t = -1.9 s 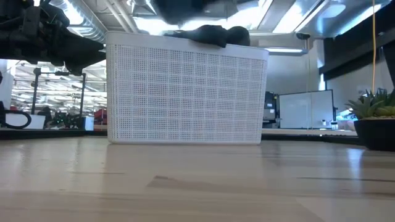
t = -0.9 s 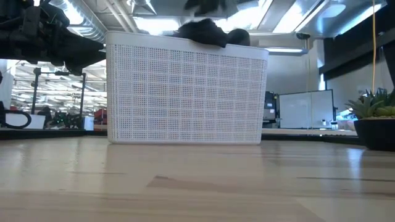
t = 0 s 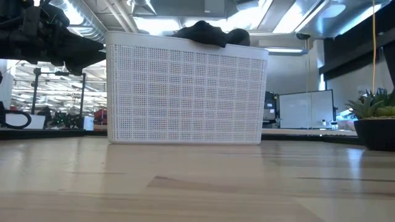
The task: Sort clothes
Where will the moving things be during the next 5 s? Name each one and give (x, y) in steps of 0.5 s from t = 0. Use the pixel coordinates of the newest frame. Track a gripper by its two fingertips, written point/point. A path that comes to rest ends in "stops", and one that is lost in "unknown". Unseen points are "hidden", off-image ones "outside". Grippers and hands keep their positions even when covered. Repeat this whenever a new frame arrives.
right gripper: outside outside outside (269, 0)/(263, 4) (272, 0)/(265, 7) (284, 1)/(276, 12) (296, 2)/(286, 17) (299, 21)/(294, 35) (300, 34)/(297, 44) (299, 40)/(299, 45) (299, 53)/(299, 56)

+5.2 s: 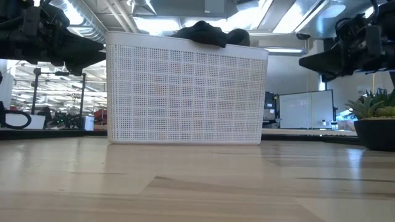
right gripper: (299, 60)/(299, 64) (303, 52)/(302, 55) (306, 53)/(305, 56) stops

